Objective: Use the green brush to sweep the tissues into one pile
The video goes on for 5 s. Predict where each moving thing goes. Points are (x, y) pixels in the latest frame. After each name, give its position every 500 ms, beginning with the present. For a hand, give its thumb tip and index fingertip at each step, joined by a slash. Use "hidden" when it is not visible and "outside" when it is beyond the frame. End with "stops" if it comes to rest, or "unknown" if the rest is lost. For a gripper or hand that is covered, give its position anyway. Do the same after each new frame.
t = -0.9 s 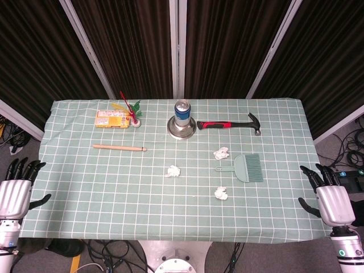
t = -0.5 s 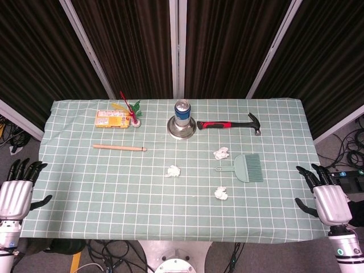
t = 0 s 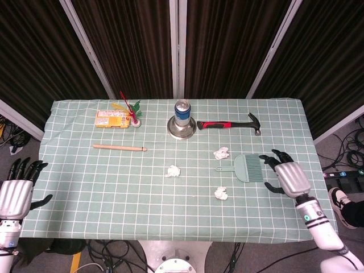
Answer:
green brush: (243, 168) (243, 168) (243, 168) (244, 168) (241, 164) (232, 155) (215, 153) (194, 162) (181, 161) (199, 158) (228, 176)
crumpled white tissue: (221, 153) (221, 153) (221, 153) (221, 153) (221, 153) (221, 153) (221, 153) hidden hidden (179, 159) (179, 159)
right robot hand: (265, 183)/(259, 156) (234, 173)/(229, 159) (230, 173)/(225, 162) (227, 173)/(223, 164) (225, 166)/(222, 158) (219, 153)/(217, 145) (203, 151)/(201, 143) (182, 162)/(180, 154) (170, 161)/(168, 154) (189, 158)/(187, 150) (218, 174)/(218, 166)

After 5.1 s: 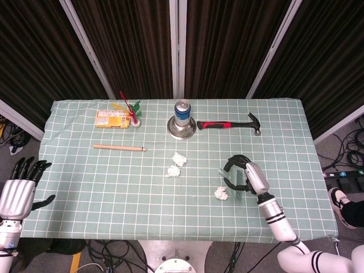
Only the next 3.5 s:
green brush: (234, 181) (215, 178) (196, 168) (183, 161) (185, 154) (220, 149) (237, 160) (237, 160)
crumpled white tissue: (221, 193) (214, 190) (199, 182) (186, 177) (181, 175) stops
right robot hand: (224, 179)/(224, 171) (204, 177)/(204, 168) (186, 166)/(185, 158) (172, 159)/(172, 151) (172, 153)/(172, 144) (202, 152)/(200, 142) (231, 170)/(224, 152) (278, 181)/(279, 153)

